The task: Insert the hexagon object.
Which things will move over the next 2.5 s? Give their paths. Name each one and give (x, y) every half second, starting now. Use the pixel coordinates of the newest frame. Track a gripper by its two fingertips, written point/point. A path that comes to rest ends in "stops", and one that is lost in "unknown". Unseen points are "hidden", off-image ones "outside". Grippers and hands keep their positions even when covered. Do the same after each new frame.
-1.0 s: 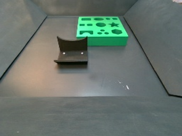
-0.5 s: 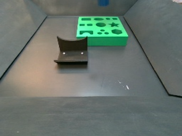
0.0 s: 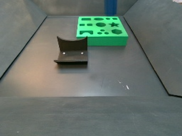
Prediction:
blue hexagonal peg: (111, 1) (119, 6) (120, 13) (117, 16) (115, 18) (117, 20)
robot gripper: outside outside (113, 3)/(128, 3) (110, 7)/(124, 8) (109, 10)/(123, 11) (111, 13)/(124, 15)

